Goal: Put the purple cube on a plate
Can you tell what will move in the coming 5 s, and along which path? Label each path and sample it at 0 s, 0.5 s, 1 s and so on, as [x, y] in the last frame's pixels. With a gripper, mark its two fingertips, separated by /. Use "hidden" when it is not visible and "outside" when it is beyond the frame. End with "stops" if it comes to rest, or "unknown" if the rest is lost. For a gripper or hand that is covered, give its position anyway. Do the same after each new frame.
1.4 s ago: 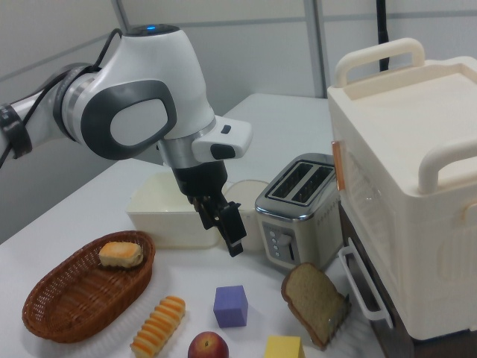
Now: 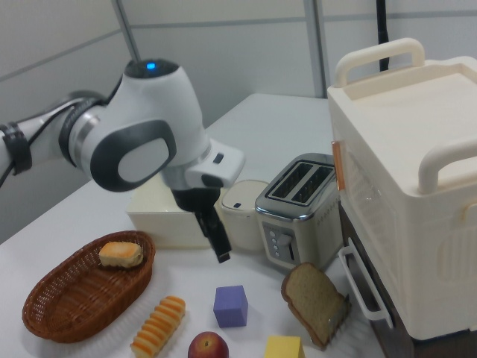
gripper: [225, 259]/[208, 228] [225, 289]/[221, 254] [224, 293]/[220, 260] [223, 302]/[219, 270] [226, 303]/[221, 272] [225, 309]/[221, 277] [228, 312]/[225, 280] [229, 309]/[226, 277] [229, 311]/[226, 279] [231, 315]/[228, 285] [232, 311]/[230, 294]

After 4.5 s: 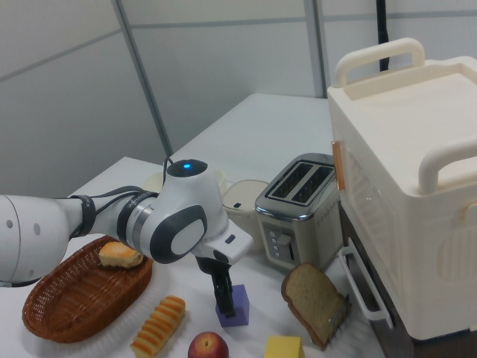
gripper: [231, 315]/[228, 285] [232, 311]/[230, 294] [235, 308]/[233, 291] [241, 306]/[238, 287] [284, 349]/[277, 327] outside outside outside outside outside/[308, 337] [225, 252]/[200, 238]

